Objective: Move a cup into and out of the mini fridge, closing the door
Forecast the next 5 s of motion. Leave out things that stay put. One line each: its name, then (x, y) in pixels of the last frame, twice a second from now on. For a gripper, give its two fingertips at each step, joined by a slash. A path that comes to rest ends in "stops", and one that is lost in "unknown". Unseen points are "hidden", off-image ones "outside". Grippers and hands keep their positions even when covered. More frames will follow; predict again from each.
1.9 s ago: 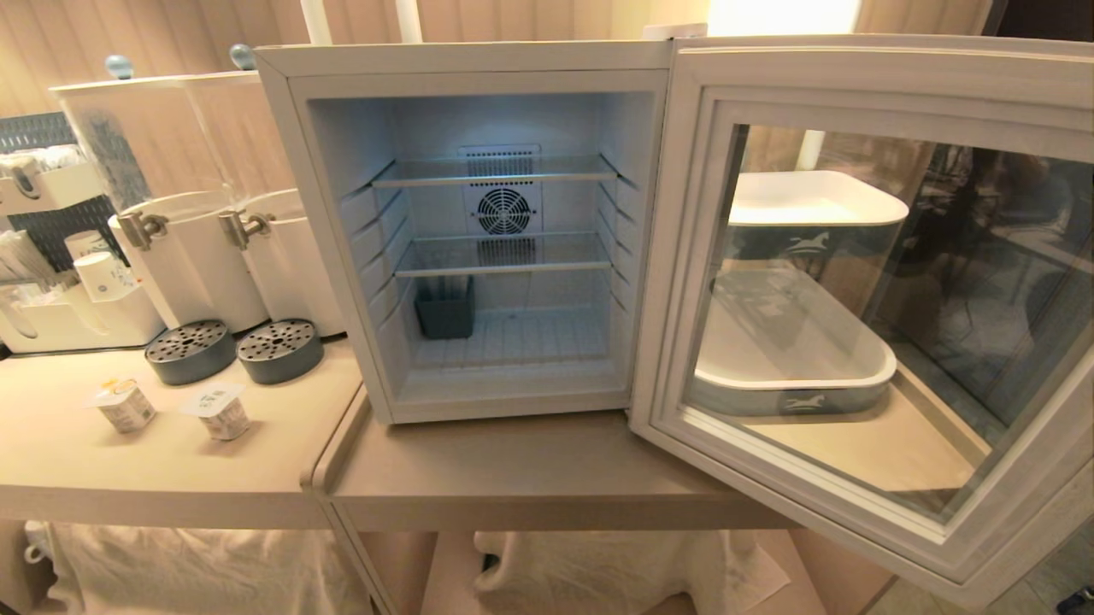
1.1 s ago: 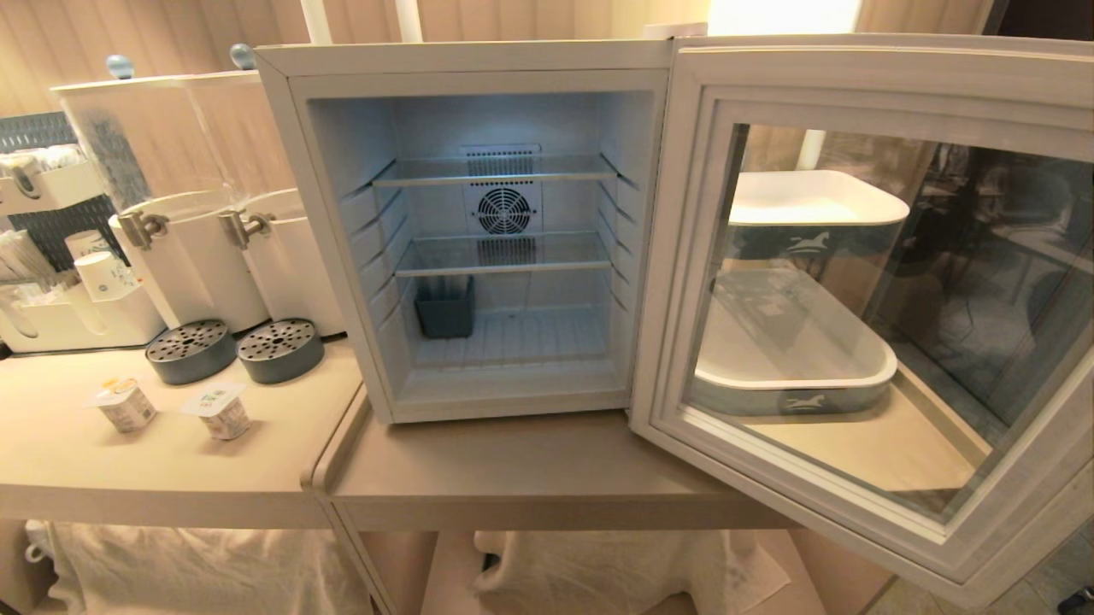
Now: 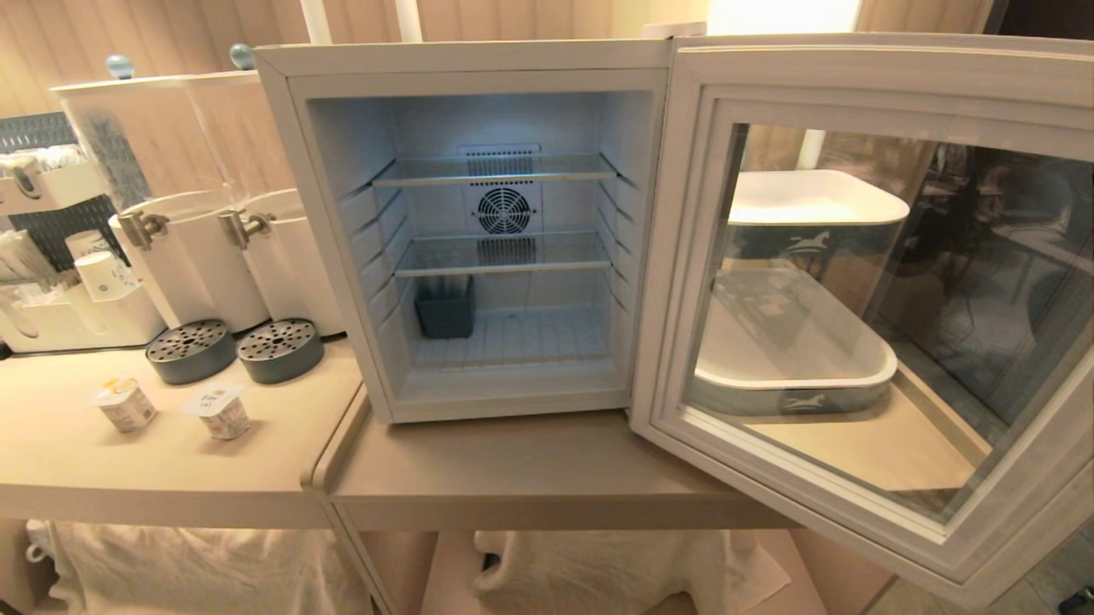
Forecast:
mini fridge glass door: (868, 294) (870, 297) (874, 316) (855, 339) (820, 350) (820, 350) (820, 350) (819, 350) (554, 314) (490, 267) (484, 260)
robot's right gripper: outside outside outside outside outside outside outside outside (659, 336)/(660, 336) (604, 358)/(605, 357) (650, 328)/(652, 328)

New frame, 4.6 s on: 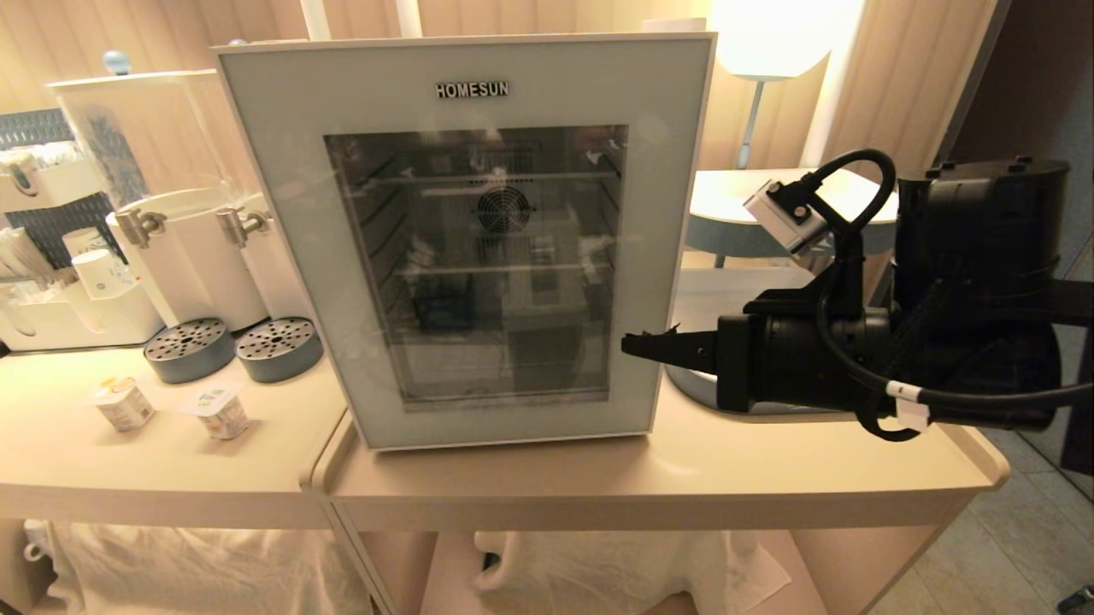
mini fridge glass door: (485, 258) (484, 260) (484, 260) (484, 260) (484, 260) (492, 260) (515, 260) (574, 257) (670, 254) (749, 245) (800, 228)
robot's right gripper: (619, 349)/(620, 349) (674, 308)/(676, 308) (773, 259)/(774, 260) (905, 304)/(907, 304) outside stops

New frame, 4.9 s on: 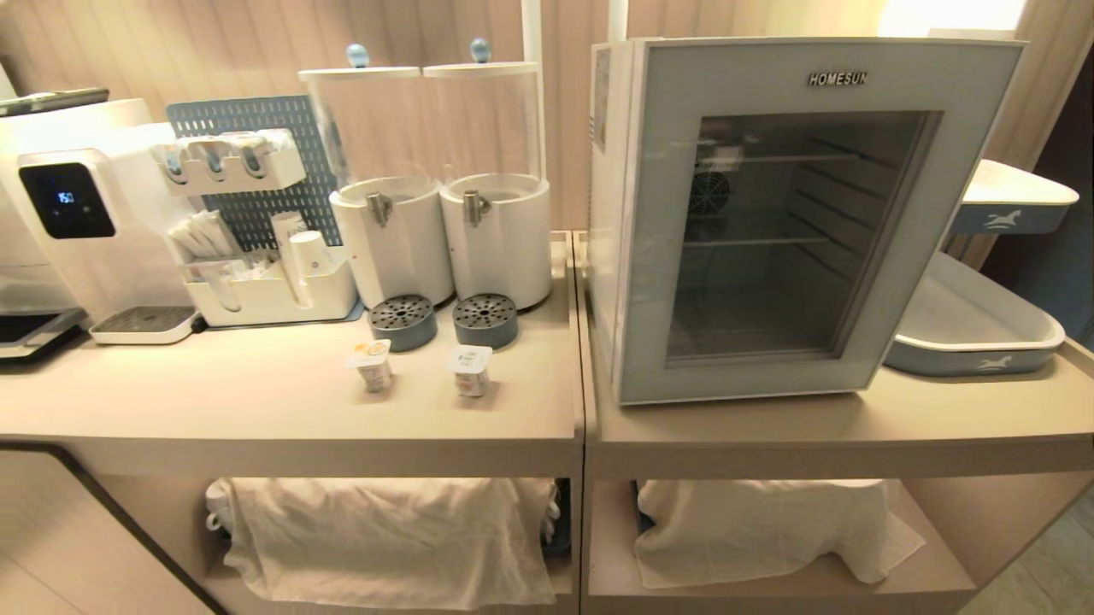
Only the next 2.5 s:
mini fridge glass door: (788, 231) (831, 220) (882, 211) (953, 210) (1023, 211) (1063, 212)

